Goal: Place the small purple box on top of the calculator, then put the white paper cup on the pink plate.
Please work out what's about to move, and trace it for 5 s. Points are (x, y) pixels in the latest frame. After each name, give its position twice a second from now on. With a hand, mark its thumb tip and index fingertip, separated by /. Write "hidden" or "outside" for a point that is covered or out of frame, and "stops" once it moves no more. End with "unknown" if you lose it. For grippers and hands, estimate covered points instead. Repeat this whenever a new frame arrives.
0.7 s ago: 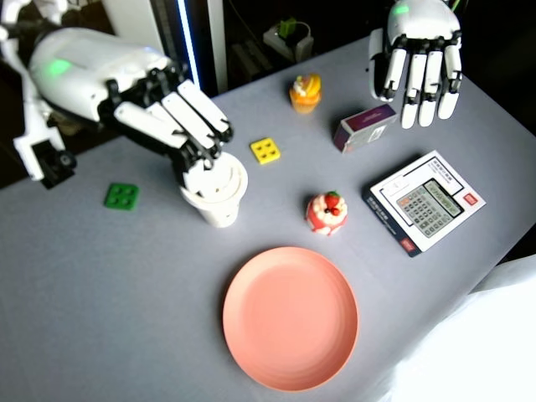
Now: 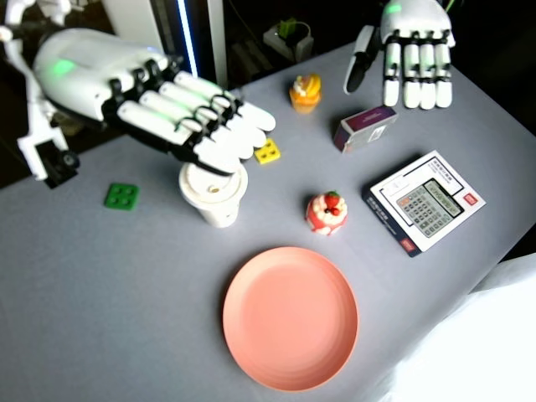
small purple box: (365, 128) (365, 128) (365, 126) (380, 127) (417, 145) (434, 174) (429, 182) stops
left robot hand: (184, 117)/(273, 126) (184, 118)/(273, 127) (185, 118)/(273, 128) (185, 119)/(274, 128) (186, 119)/(275, 128) (189, 120)/(276, 129) (189, 121)/(276, 131) (191, 120)/(275, 128) (193, 118)/(274, 123) (203, 140)/(273, 156) (209, 158)/(264, 180)
right robot hand: (348, 92)/(389, 106) (347, 102)/(381, 130) (352, 110)/(373, 142) (376, 115)/(387, 140) (412, 129)/(433, 154) (428, 158)/(452, 183) (424, 169)/(452, 196) (415, 162)/(453, 190) (408, 146)/(455, 176) (405, 134)/(457, 160) (405, 131)/(455, 155)

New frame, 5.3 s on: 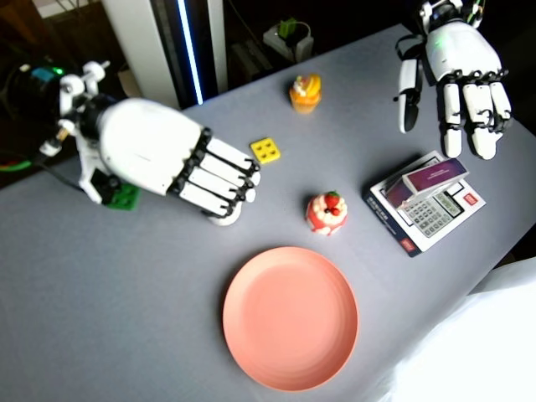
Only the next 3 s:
white paper cup: (218, 188) (247, 211) (293, 266) (303, 283) (309, 273) stops
left robot hand: (209, 162)/(255, 181) (238, 179)/(292, 205) (286, 232)/(351, 283) (296, 254)/(347, 305) (306, 219)/(380, 283) (278, 191)/(352, 246) (250, 166)/(322, 212)
right robot hand: (405, 131)/(452, 157) (405, 131)/(451, 155) (404, 131)/(448, 155) (399, 131)/(444, 153) (399, 130)/(444, 153) (397, 126)/(441, 146) (395, 122)/(439, 139)

